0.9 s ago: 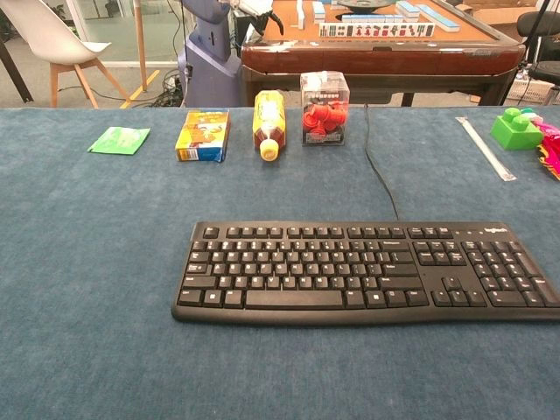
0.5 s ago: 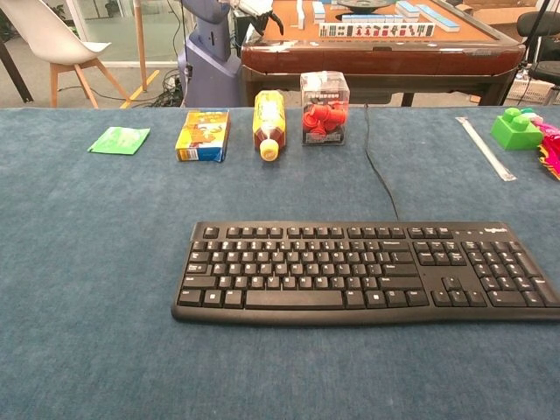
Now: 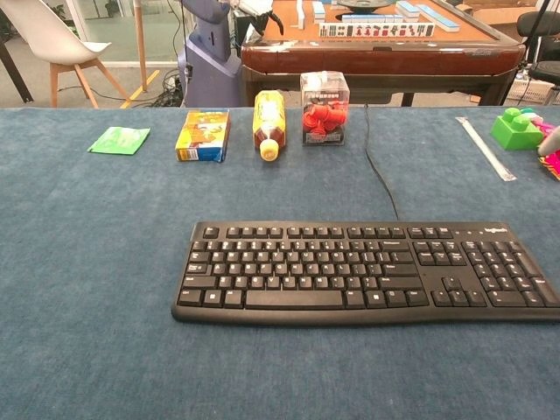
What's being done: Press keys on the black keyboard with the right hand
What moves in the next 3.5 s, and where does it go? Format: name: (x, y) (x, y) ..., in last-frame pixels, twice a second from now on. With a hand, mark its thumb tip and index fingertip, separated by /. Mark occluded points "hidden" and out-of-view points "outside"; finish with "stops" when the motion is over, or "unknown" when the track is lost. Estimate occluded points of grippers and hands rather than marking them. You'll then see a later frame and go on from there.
white five-fingered robot hand: (558, 165)/(542, 152) (467, 183)/(423, 178) (411, 223)/(371, 220) (398, 244)/(358, 243) (391, 254)/(353, 254) (416, 217)/(376, 219) (442, 178)/(399, 183) outside

